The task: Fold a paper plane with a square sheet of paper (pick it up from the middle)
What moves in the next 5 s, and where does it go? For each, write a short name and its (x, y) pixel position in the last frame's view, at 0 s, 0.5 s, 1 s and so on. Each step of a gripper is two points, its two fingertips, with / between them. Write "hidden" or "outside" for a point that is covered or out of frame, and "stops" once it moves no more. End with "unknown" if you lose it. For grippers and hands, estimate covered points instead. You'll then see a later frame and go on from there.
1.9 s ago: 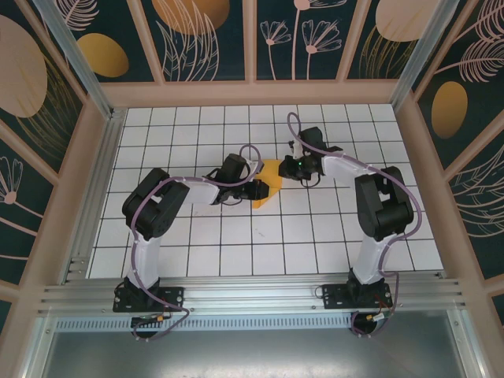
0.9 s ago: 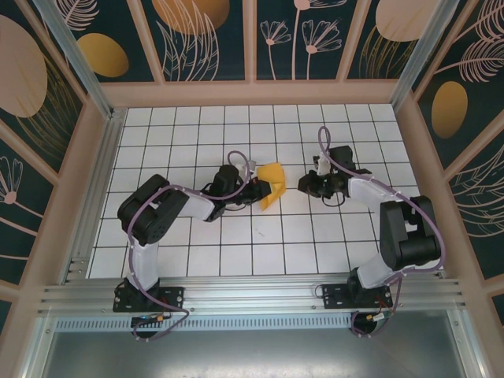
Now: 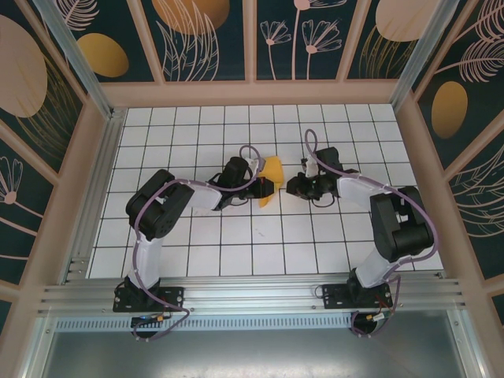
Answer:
yellow paper sheet: (269, 180) (267, 179) (267, 179) (267, 179) (276, 185) (282, 190) stops
robot's left gripper: (274, 188)/(275, 188) (271, 188)/(275, 188) (268, 186)/(272, 188) (271, 185)/(272, 185) (281, 189)/(282, 189) (286, 198)/(287, 197) (286, 201)/(287, 201) (283, 201)/(284, 201) (283, 202)/(284, 202) (280, 193)/(281, 193) (276, 199)/(278, 199)
robot's right gripper: (286, 190)/(289, 192) (284, 189)/(287, 190) (284, 189)/(287, 190) (284, 189)/(287, 191) (294, 183)/(297, 184) (301, 186)/(304, 187) (299, 195)/(300, 196) (293, 194)/(294, 194) (286, 181)/(286, 182) stops

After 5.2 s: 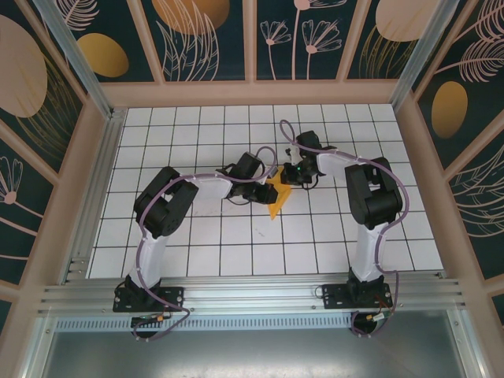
robot's right gripper: (282, 182)/(284, 182) (283, 182)/(284, 182) (283, 182)/(284, 182) (282, 182)/(283, 182) (282, 171)/(283, 171) (282, 188)/(283, 188) (282, 192)/(283, 192) (284, 194)/(285, 194) (285, 194)/(285, 195) (282, 194)/(282, 194) (280, 202)/(281, 202)

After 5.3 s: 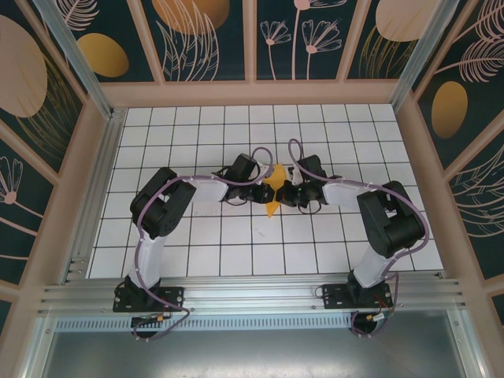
robot's right gripper: (276, 200)/(277, 200) (276, 209)/(276, 209) (272, 207)/(272, 207) (270, 210)/(271, 210) (269, 209)/(269, 209) (268, 214)/(268, 214) (267, 213)/(267, 213) (266, 213)/(267, 214) (278, 193)/(278, 194) (279, 198)/(279, 198) (281, 189)/(282, 189)

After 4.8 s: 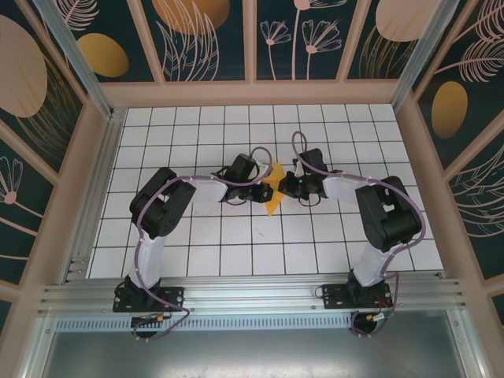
robot's left gripper: (271, 196)/(272, 196) (271, 196)/(272, 196) (271, 196)/(272, 196) (271, 196)/(272, 196) (271, 195)/(272, 196) (265, 177)/(269, 178) (271, 192)/(272, 192) (265, 193)/(266, 193) stops
robot's right gripper: (279, 190)/(280, 190) (282, 190)/(282, 190) (285, 181)/(285, 182) (285, 185)/(286, 185) (283, 186)/(284, 186) (283, 187)/(284, 187) (283, 187)/(284, 187) (283, 187)/(284, 187) (276, 185)/(276, 185) (277, 204)/(278, 204) (274, 203)/(274, 203)

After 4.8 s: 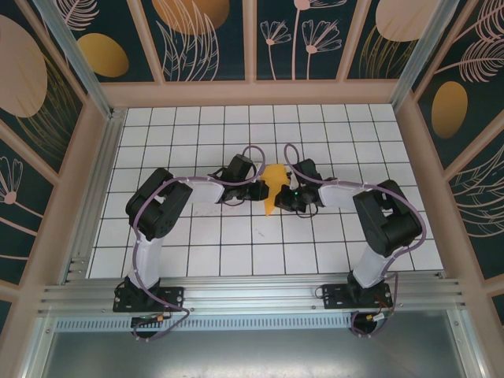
robot's left gripper: (267, 194)/(268, 194) (267, 194)/(268, 194) (267, 194)/(268, 194) (267, 194)/(268, 194) (264, 187)/(271, 188) (270, 178)/(283, 182) (270, 187)/(285, 193) (267, 182)/(283, 189) (278, 185)/(294, 191) (274, 193)/(287, 198) (268, 192)/(280, 197)
robot's right gripper: (276, 205)/(276, 205) (270, 203)/(271, 204) (270, 208)/(271, 209) (268, 212)/(268, 212) (291, 186)/(294, 188) (301, 182)/(306, 185) (305, 182)/(310, 185) (304, 184)/(309, 188) (304, 183)/(310, 187) stops

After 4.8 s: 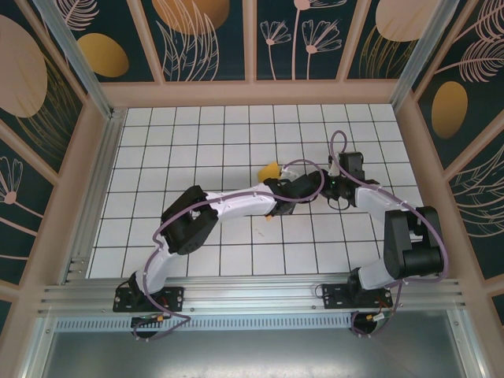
yellow paper sheet: (271, 187) (271, 188) (270, 191) (274, 191) (278, 190) (283, 189) (289, 189) (293, 190) (296, 190) (296, 193) (287, 192)
robot's left gripper: (270, 193)/(283, 198) (268, 195)/(276, 197) (270, 198)/(273, 198) (275, 201)/(279, 200) (276, 198)/(280, 197) (277, 197)/(279, 197) (280, 192)/(284, 192) (281, 189)/(286, 189) (284, 189)/(285, 189) (281, 192)/(281, 192) (274, 186)/(274, 186)
robot's right gripper: (307, 182)/(313, 185) (307, 183)/(313, 186) (304, 184)/(310, 188) (293, 191)/(297, 194) (285, 192)/(287, 193) (284, 190)/(286, 191) (287, 194)/(288, 195) (288, 194)/(290, 195) (290, 193)/(292, 193) (307, 189)/(308, 189) (294, 194)/(295, 194)

